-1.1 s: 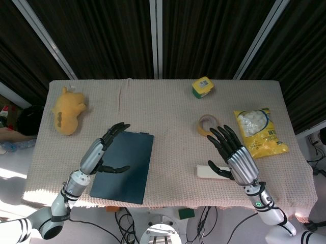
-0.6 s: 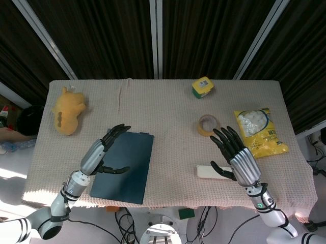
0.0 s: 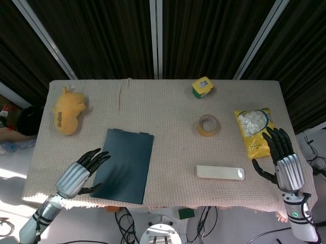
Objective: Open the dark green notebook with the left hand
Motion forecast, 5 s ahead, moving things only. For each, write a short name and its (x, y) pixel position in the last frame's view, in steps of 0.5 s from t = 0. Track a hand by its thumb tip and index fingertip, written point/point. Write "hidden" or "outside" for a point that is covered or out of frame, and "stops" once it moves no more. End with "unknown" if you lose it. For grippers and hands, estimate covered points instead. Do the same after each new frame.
dark green spiral notebook: (124, 166) (124, 166) (124, 166) (124, 166) (124, 164) (125, 163) (125, 163) (127, 160) stops
left robot hand: (102, 184)/(111, 157) (98, 201)/(111, 178) (104, 201)/(116, 179) (107, 199)/(117, 181) (109, 197)/(117, 182) (109, 196)/(116, 183) (109, 195)/(116, 182) (111, 191)/(116, 180) (113, 183)/(115, 175) (111, 180)/(112, 174) (108, 181)/(108, 176)
right robot hand: (254, 159)/(263, 133) (276, 172)/(289, 147) (273, 170)/(286, 144) (274, 170)/(286, 144) (275, 170)/(287, 144) (275, 170)/(287, 144) (275, 170)/(288, 144) (275, 171)/(287, 145) (275, 171)/(287, 145) stops

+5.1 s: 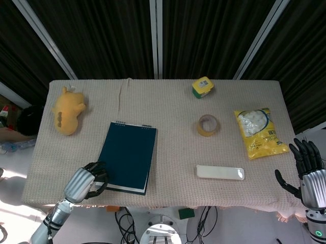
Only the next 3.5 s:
dark green spiral notebook: (127, 158) (121, 170) (121, 171) (122, 157) (125, 142) (125, 146) stops
left robot hand: (107, 181)/(107, 176) (100, 195)/(100, 189) (104, 171)/(104, 166) (119, 112)/(119, 108) (121, 75)/(120, 71) (130, 93)/(122, 63) (105, 135)/(94, 102) (70, 180)/(57, 147)
right robot hand: (277, 170)/(290, 144) (276, 171)/(289, 145) (274, 169)/(286, 143) (274, 164)/(286, 138) (273, 158)/(283, 131) (273, 159)/(284, 132) (276, 164)/(286, 138) (282, 175)/(289, 149)

